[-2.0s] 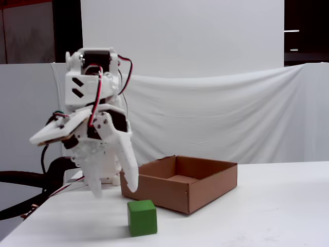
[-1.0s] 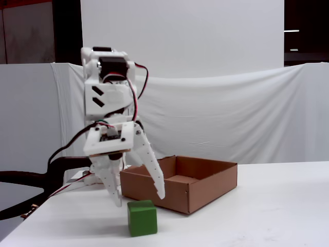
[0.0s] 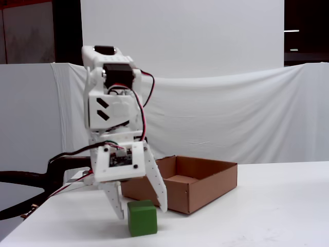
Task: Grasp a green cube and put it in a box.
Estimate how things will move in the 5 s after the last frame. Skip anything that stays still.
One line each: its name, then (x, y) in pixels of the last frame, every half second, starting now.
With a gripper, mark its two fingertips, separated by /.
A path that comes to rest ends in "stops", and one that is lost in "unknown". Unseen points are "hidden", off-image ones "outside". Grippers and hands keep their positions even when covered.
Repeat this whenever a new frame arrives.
green cube: (142, 218) (150, 196) (157, 173) (165, 151) (179, 164) (180, 180) (181, 187) (182, 191) stops
gripper: (143, 224)/(137, 233) (145, 228)/(141, 234) (145, 227)/(143, 230) (166, 157)/(166, 157) (176, 167)/(178, 168) (178, 185)/(179, 187) (178, 192)/(179, 194) (179, 195)/(181, 199) (171, 175)/(171, 177) (102, 169)/(94, 169) (95, 195)/(86, 195)

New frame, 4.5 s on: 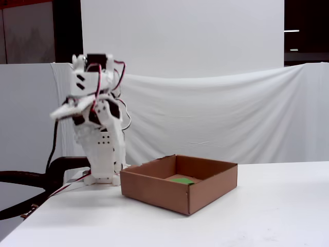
gripper: (102, 169)/(94, 169) (95, 195)/(86, 195) (92, 195)/(82, 196) stops

